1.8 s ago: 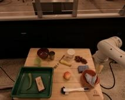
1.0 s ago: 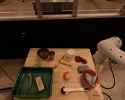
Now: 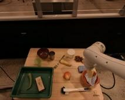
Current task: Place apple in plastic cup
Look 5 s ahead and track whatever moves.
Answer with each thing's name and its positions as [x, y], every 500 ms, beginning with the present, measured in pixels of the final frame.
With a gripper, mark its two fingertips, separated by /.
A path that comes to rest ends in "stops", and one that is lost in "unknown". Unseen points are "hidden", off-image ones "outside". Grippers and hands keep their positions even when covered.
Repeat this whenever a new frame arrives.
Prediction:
robot's right gripper: [89, 77]/[83, 63] [86, 77]/[79, 64] [83, 77]/[76, 64] [79, 77]/[72, 65] [77, 78]/[69, 66] [75, 78]/[68, 66] [75, 79]/[67, 67] [75, 80]/[67, 69] [74, 81]/[66, 70] [74, 81]/[66, 71] [73, 82]/[65, 71]

